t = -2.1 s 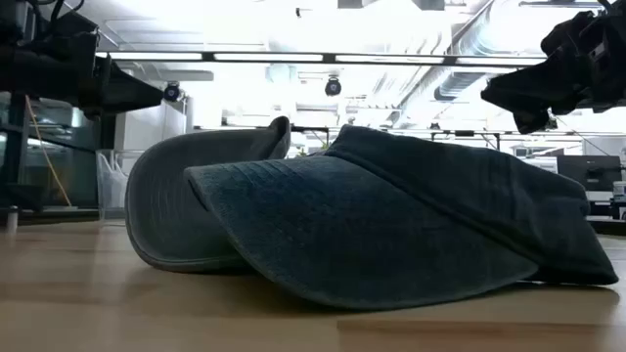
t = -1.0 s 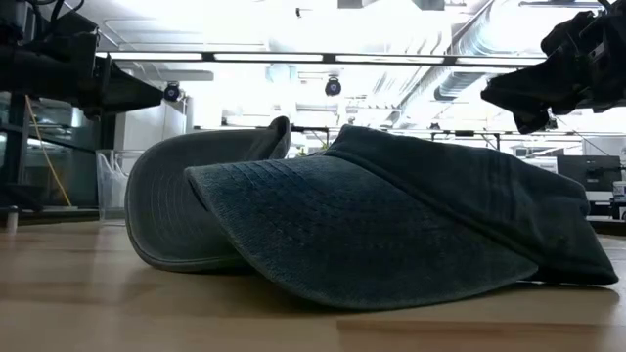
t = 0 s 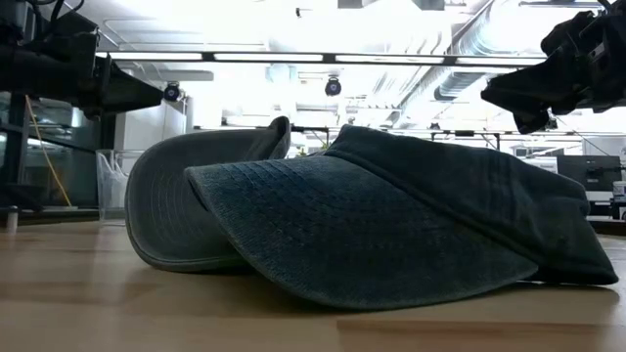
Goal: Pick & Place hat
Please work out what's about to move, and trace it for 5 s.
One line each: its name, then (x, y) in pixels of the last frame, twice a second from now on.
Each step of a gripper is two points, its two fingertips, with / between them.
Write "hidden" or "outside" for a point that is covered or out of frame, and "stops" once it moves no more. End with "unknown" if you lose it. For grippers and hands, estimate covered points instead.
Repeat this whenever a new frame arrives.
robot's right gripper: (492, 83)/(483, 93) (492, 83)/(483, 93) (492, 83)/(483, 93) (492, 83)/(483, 93) (492, 83)/(483, 93) (492, 83)/(483, 93) (495, 77)/(485, 92) (486, 68)/(478, 82) (461, 97)/(448, 112) (452, 106)/(422, 120) (426, 119)/(372, 128)

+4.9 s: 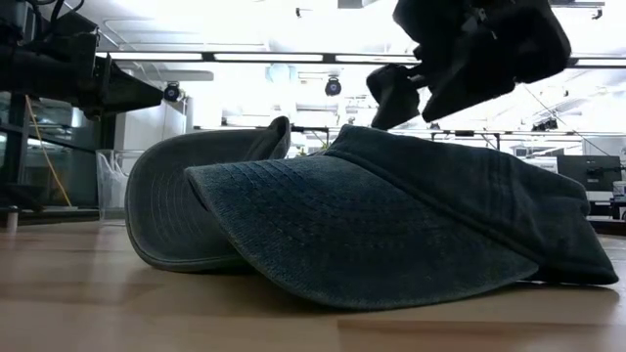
blue denim cap: (401, 219) (401, 219) (401, 219) (403, 213) (403, 168) (407, 104) (424, 101) (444, 116) (451, 128) (449, 137) (459, 146)
robot's right gripper: (423, 116)/(374, 127) (425, 152)/(368, 148) (414, 167)/(365, 157) (391, 158)/(376, 154) (386, 90)/(385, 90) outside (432, 39)/(432, 39) (437, 63)/(437, 63) (434, 80)/(434, 80) (445, 84)/(445, 84) (457, 93)/(457, 93)

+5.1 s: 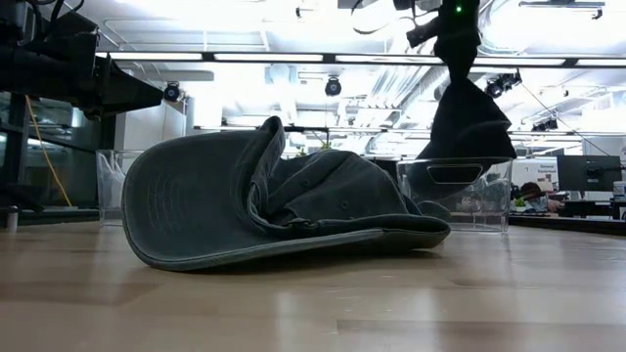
blue denim cap: (461, 148) (468, 159) (479, 171) (471, 178) (461, 186) stops
robot's right gripper: (459, 94)/(459, 94) (472, 109)/(472, 109) (487, 130)/(487, 130) (485, 128)/(487, 126) (460, 114)/(464, 115) (411, 91)/(410, 101) (384, 84)/(380, 99) (405, 55)/(389, 75) (388, 105)/(379, 123) (360, 123)/(361, 150) (348, 148)/(353, 173)

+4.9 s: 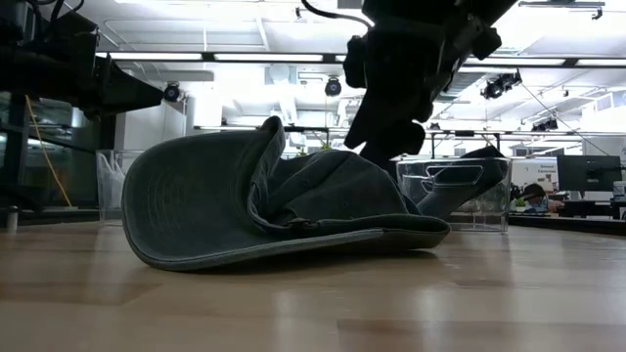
gray baseball cap: (274, 199) (269, 199) (268, 199) (266, 198) (263, 143) (273, 95) (289, 77) (294, 82) (296, 85) (293, 83) (290, 82)
robot's left gripper: (161, 101)/(163, 96) (161, 101)/(163, 96) (161, 101)/(163, 96) (161, 101)/(163, 96) (161, 101)/(163, 96) (161, 101)/(163, 96) (161, 101)/(163, 96) (161, 101)/(163, 96) (161, 101)/(163, 96) (159, 37)/(158, 24) (189, 12)/outside
robot's right gripper: (348, 143)/(352, 169) (343, 145)/(345, 174) (344, 143)/(345, 169) (338, 150)/(338, 153) (311, 59)/(311, 63) (312, 7)/(312, 9) (335, 15)/(335, 17) (337, 17)/(337, 19) (338, 17)/(338, 19) (334, 16)/(335, 17) (326, 12)/(326, 14)

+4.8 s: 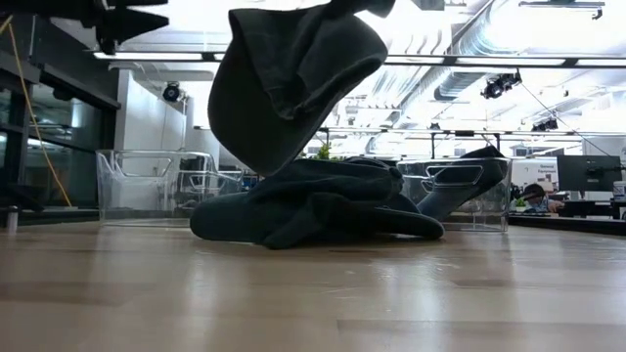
gray baseball cap: (291, 81) (290, 84) (318, 49) (320, 26) (326, 30) (332, 33) (328, 39) (313, 44) (262, 53) (224, 62) (221, 75)
robot's left gripper: (171, 21)/(170, 1) outside outside outside outside outside outside outside (241, 5)/(241, 5) (214, 7)/(214, 7) (193, 24)/(193, 24)
robot's right gripper: (329, 13)/(329, 15) (325, 16)/(325, 18) outside outside outside outside outside outside outside outside/(435, 12) outside/(419, 4)

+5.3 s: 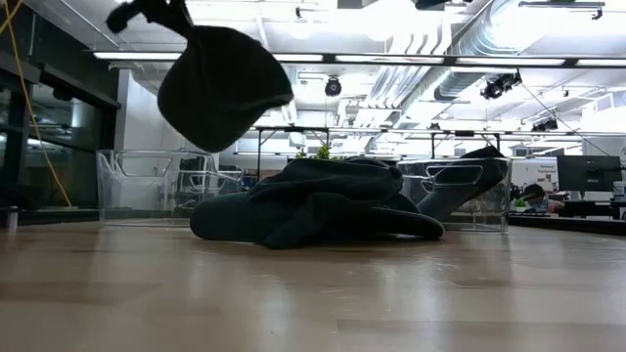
gray baseball cap: (223, 86) (206, 124) (206, 150) (202, 172) (201, 179) (198, 179) (192, 180) (186, 181) stops
clear plastic bin: (166, 189) (166, 189) (171, 189) (179, 189) stops
robot's left gripper: (200, 40)/(200, 40) (187, 81)/(187, 81) (188, 111)/(188, 111) (173, 140)/(173, 139) (165, 149)/(166, 148) (169, 152)/(170, 151) (154, 141)/(155, 140) (155, 145)/(157, 144) (147, 151)/(168, 135) (129, 127)/(154, 112) (150, 95)/(169, 77)
robot's right gripper: outside/(416, 6) outside/(412, 14) (396, 20)/(398, 33) (389, 25)/(395, 36) (386, 31)/(392, 42) (387, 31)/(392, 43) (389, 34)/(394, 46) (389, 34)/(394, 45) (389, 34)/(394, 46) (394, 38)/(399, 50) (396, 40)/(400, 51)

